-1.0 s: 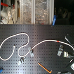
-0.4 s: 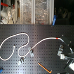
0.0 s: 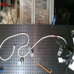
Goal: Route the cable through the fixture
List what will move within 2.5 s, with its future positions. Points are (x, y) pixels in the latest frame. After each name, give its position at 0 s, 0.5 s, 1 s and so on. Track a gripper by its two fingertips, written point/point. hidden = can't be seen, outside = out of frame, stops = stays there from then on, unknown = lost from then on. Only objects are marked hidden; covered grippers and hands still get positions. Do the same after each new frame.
white cable with red band: (29, 44) (28, 43) (28, 43) (27, 42) (27, 42) (27, 42)
robot's right gripper: (68, 51)/(68, 50) (63, 49)/(63, 49) (59, 50)/(59, 49) (57, 49)/(58, 48) (55, 48)/(55, 48) (55, 48)/(55, 47)

